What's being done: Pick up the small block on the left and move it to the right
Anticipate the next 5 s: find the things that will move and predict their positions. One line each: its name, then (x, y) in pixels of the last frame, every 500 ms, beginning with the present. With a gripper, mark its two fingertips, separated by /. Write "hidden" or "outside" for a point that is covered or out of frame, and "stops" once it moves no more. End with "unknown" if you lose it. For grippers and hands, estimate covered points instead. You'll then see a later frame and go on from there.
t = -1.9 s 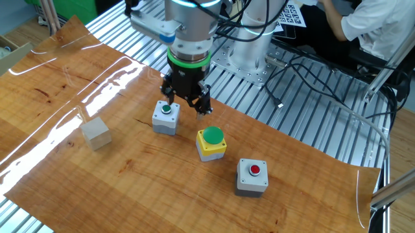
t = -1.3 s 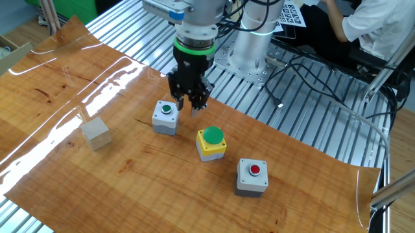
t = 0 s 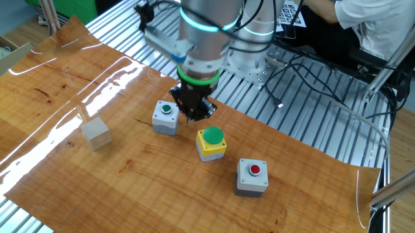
gripper: (190, 119)/(190, 119) (182, 125)/(182, 125) (165, 128)/(165, 128) (149, 126)/(149, 126) (140, 129)/(138, 129) (134, 127)/(123, 122) (125, 128)/(103, 120) (121, 132)/(97, 121) (120, 132)/(95, 121) (120, 129)/(98, 120) (113, 127)/(107, 124)

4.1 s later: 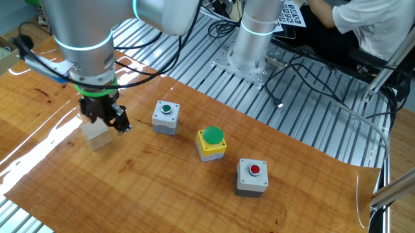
gripper: (120, 131)/(96, 120) (118, 129)/(99, 122) (112, 127)/(107, 125) (110, 126)/(108, 125) (112, 126)/(99, 117) (114, 129)/(89, 112) (112, 135)/(86, 116) (111, 136)/(85, 118) (110, 138)/(85, 120) (110, 138)/(85, 121) (107, 137)/(89, 124)

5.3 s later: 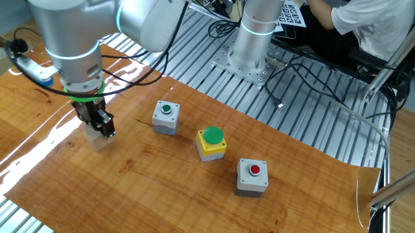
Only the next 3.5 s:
small wooden block: (98, 135) (112, 141) (126, 147) (149, 155) (163, 161) (170, 165) stops
gripper: (106, 136)/(91, 126) (111, 141)/(96, 130) (127, 150)/(113, 137) (154, 158)/(139, 144) (174, 164)/(159, 149) (179, 169)/(164, 155) stops

